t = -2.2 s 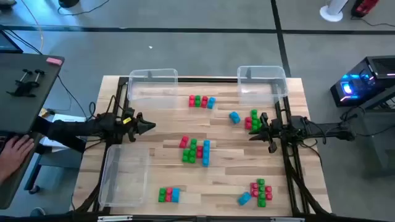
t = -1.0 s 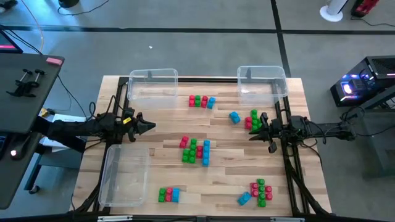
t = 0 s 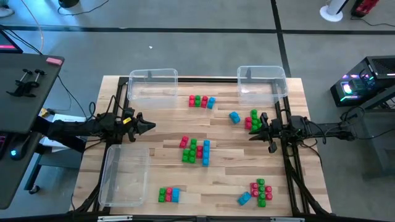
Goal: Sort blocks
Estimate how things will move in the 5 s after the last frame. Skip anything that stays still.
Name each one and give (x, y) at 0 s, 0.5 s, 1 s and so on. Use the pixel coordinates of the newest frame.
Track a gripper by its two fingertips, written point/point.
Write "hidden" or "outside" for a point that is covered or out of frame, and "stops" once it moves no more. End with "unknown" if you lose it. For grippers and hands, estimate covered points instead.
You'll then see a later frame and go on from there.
small blue block: (244, 199) (244, 199) (244, 199) (244, 199) (244, 199) hidden hidden hidden hidden hidden (235, 99)
robot's left gripper: (156, 126)/(156, 126) (156, 126)/(156, 126) (156, 126)/(156, 126) (156, 126)/(156, 126) (156, 125)/(156, 126) (156, 125)/(156, 125) (156, 125)/(156, 125) (156, 125)/(156, 125) (155, 123)/(154, 123) (144, 109)/(144, 109) (166, 103)/(166, 106)
robot's right gripper: (248, 134)/(248, 134) (248, 134)/(248, 134) (274, 98)/(274, 98) (235, 113)/(235, 113) (203, 147)/(203, 147) (239, 193)/(238, 183) (244, 202)/(240, 192) (243, 204)/(240, 196) (239, 188)/(239, 188) (230, 137)/(230, 137) (246, 82)/(246, 82)

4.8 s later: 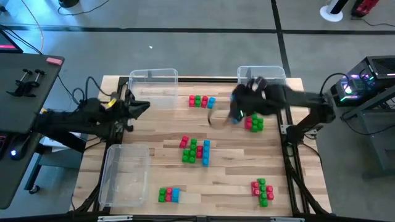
small blue block: (235, 99) hidden (249, 87) (248, 97) (248, 96) (248, 96) (248, 96) hidden (248, 96) stops
small blue block: (235, 117) (235, 117) (235, 117) (235, 117) (235, 117) (235, 117) hidden (228, 100) hidden (263, 90) (263, 90)
robot's left gripper: (152, 104)/(153, 105) (185, 102)/(187, 108) (181, 94)/(185, 100) (176, 84)/(179, 89) (180, 90)/(181, 96) (181, 87)/(182, 92) (181, 86)/(182, 92) (175, 73)/(176, 79) (176, 76)/(177, 83) (175, 79)/(176, 85) (175, 80)/(176, 87)
robot's right gripper: (240, 94)/(240, 94) (258, 77)/(258, 77) (257, 75)/(262, 71) (240, 98)/(245, 96) (238, 116)/(243, 114) (236, 115)/(242, 114) (236, 117)/(237, 116) (242, 84)/(243, 84) (262, 78)/(267, 77) (234, 96)/(241, 94) (213, 142)/(221, 142)

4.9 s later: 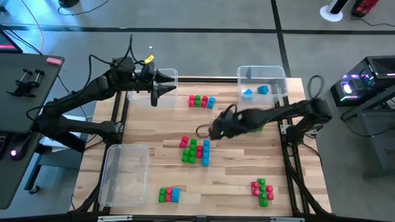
long blue block: (206, 153) (206, 153) (208, 153) (219, 154) (220, 154) (219, 154) (218, 154) (218, 154) (220, 154) (225, 154) (251, 110)
small red block: (199, 152) (199, 152) (202, 152) (212, 151) (213, 151) (210, 150) (207, 149) (206, 148) hidden (206, 148) (206, 148)
robot's right gripper: (215, 135)/(224, 134) (206, 147)/(215, 148) (213, 147)/(221, 147) (219, 146)/(228, 145) (222, 146)/(231, 144) (221, 145)/(230, 142) (215, 144)/(224, 142) (220, 147)/(229, 144) (219, 154)/(228, 154) (227, 155)/(228, 154) (254, 106)/(255, 106)

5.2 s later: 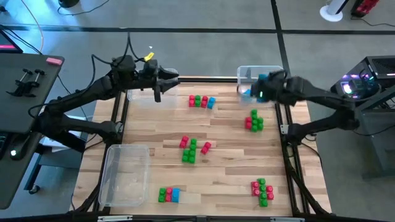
long blue block: (263, 88) (262, 80) (250, 90) stops
robot's left gripper: (180, 77)/(181, 83) (186, 87)/(186, 92) (203, 88)/(206, 92) (211, 95)/(215, 98) (210, 97)/(214, 100) (211, 95)/(215, 98) (211, 97)/(214, 100) (214, 102)/(214, 102) (213, 107)/(213, 107) (212, 94)/(212, 94) (211, 98)/(211, 98)
robot's right gripper: (265, 88)/(267, 88) (268, 67)/(274, 66) (259, 65)/(266, 65) (255, 71)/(261, 71) stops

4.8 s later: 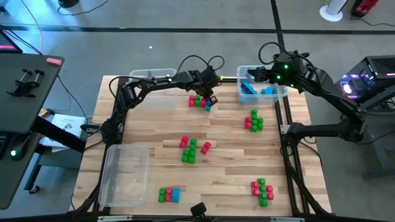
small blue block: (208, 105) (208, 105) (204, 109) (200, 113) (196, 117) (197, 116) (197, 116) (196, 117) stops
robot's left gripper: (211, 95)/(211, 95) (211, 102)/(211, 102) (209, 114)/(209, 114) (198, 109)/(198, 109) (194, 108)/(195, 112) (196, 107)/(199, 116) (201, 105)/(201, 115) (199, 109)/(198, 118) (199, 112)/(197, 121) (198, 113)/(196, 122) (195, 118)/(194, 123)

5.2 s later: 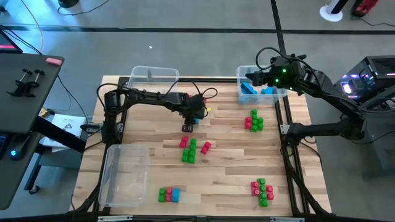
small blue block: (194, 120) (219, 95) (241, 79) (248, 78) (246, 88) (246, 88) hidden (246, 88) stops
robot's left gripper: (196, 118)/(195, 122) (221, 93)/(221, 97) (241, 79)/(243, 82) (249, 76)/(252, 82) (237, 78)/(241, 89) (204, 105)/(203, 118) (177, 119)/(181, 129) (156, 102)/(157, 115) (155, 108)/(156, 121) (161, 112)/(163, 124) (161, 111)/(163, 123)
robot's right gripper: (251, 75)/(258, 75) (248, 73)/(254, 71) (245, 64)/(251, 63) (243, 61)/(248, 61) (243, 60)/(248, 59) (242, 63)/(247, 60) (233, 89)/(235, 84) (195, 145)/(198, 141) (189, 186)/(191, 182) (180, 189)/(180, 188) (174, 192)/(174, 192)

